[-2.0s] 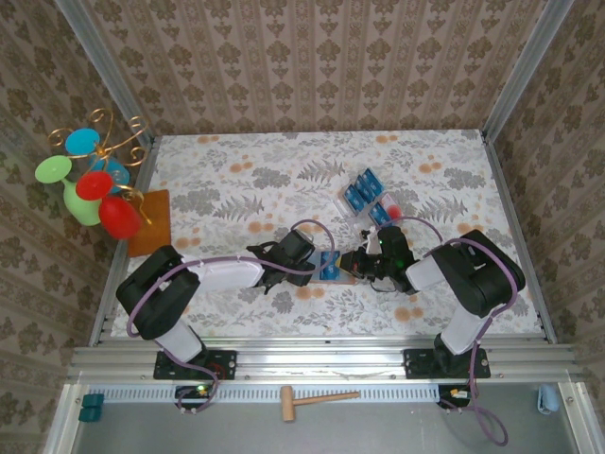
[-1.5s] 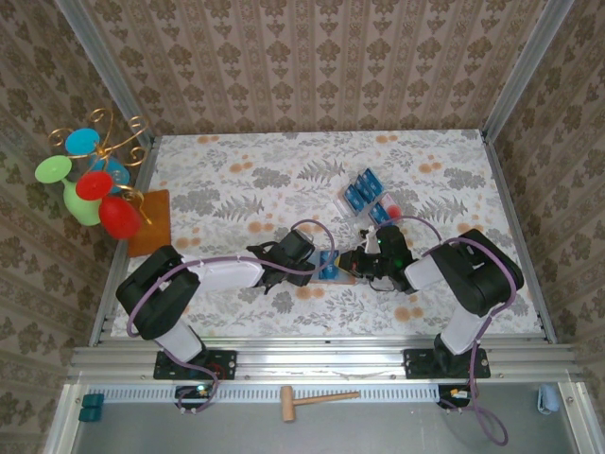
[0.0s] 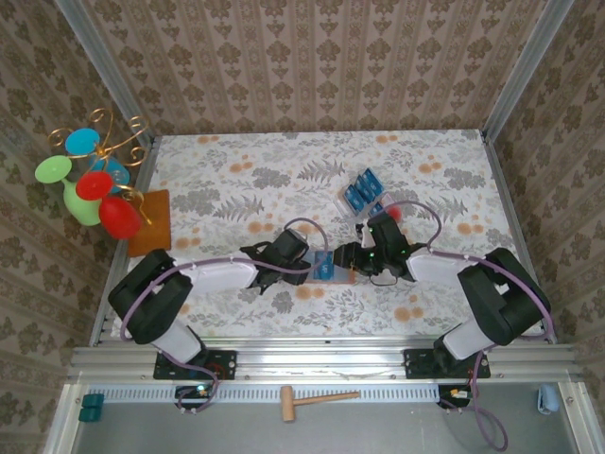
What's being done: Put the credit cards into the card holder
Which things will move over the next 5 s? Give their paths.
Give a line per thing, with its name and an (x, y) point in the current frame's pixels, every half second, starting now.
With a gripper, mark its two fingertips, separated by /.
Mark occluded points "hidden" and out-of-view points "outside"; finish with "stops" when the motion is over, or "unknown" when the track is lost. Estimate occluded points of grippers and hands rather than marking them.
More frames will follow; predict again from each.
blue credit card: (323, 266) (323, 266) (323, 266) (320, 266) (314, 266) stops
robot's left gripper: (280, 259)/(301, 268) (270, 259)/(292, 266) (267, 264)/(289, 271) stops
robot's right gripper: (333, 260)/(345, 264) (337, 255)/(337, 255) (337, 265)/(337, 265) (331, 266)/(331, 266) (325, 266)/(325, 266) (319, 266)/(319, 266) (333, 266)/(333, 266) (328, 263)/(328, 263) (325, 267)/(325, 267) (321, 268)/(321, 268) (330, 254)/(330, 254)

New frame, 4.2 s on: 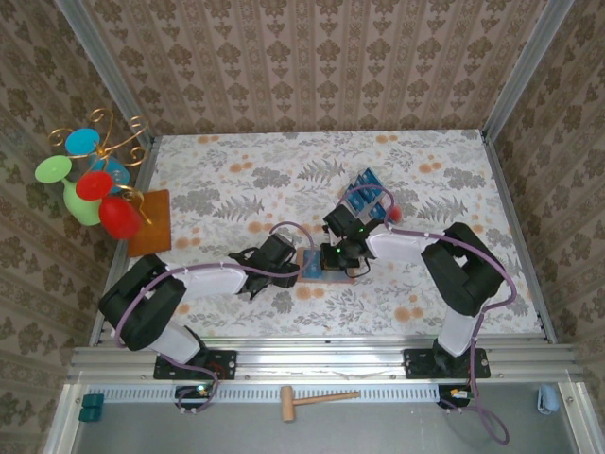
robot's left gripper: (270, 264)/(291, 271) (270, 264)/(291, 271) (265, 260)/(288, 267) (283, 254)/(305, 262) (287, 257)/(309, 266) (292, 257)/(314, 266) (299, 262)/(320, 273) stops
robot's right gripper: (324, 267)/(324, 267) (321, 268)/(321, 268) (335, 247)/(340, 248) (336, 253)/(342, 253) (332, 259)/(338, 259) (328, 258)/(333, 259) (326, 258)/(332, 258) (326, 257)/(332, 258) (325, 248)/(335, 249) (330, 254)/(341, 256) (327, 254)/(338, 257)

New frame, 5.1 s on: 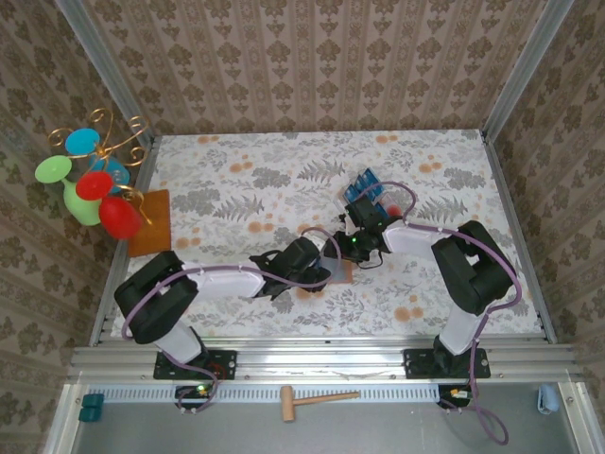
blue credit card: (380, 216) (380, 216) (380, 216) (380, 216) (381, 219) (381, 220) (381, 220) (381, 220) (380, 218) (378, 206) (369, 205)
robot's left gripper: (302, 262)/(323, 274) (287, 248)/(311, 259) (272, 249)/(297, 258) (270, 252)/(296, 260) (272, 256)/(298, 264) (274, 251)/(305, 260) stops
robot's right gripper: (326, 255)/(338, 257) (320, 252)/(331, 255) (297, 258)/(309, 259) (297, 259)/(309, 260) (328, 216)/(340, 219) (375, 202)/(386, 201) (378, 213)/(387, 210) (380, 213)/(386, 211) (382, 214)/(384, 213) (379, 202)/(379, 202) (376, 177)/(376, 177)

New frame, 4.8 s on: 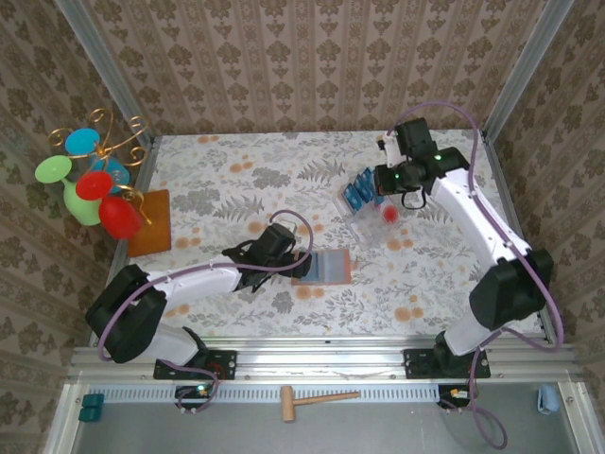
blue credit card: (377, 192) (357, 223) (337, 255) (330, 258) (327, 258) (327, 259) stops
robot's left gripper: (272, 250)/(303, 259) (270, 251)/(301, 260) (271, 255)/(301, 265) (271, 258)/(301, 268) (271, 258)/(301, 269) (270, 258)/(301, 269) (268, 258)/(299, 269) (268, 258)/(298, 269) (265, 258)/(296, 269) stops
robot's right gripper: (379, 184)/(379, 184) (363, 212)/(363, 212) (340, 259)/(340, 259) (335, 257)/(335, 257) (333, 255)/(333, 255) (332, 257)/(332, 257) stops

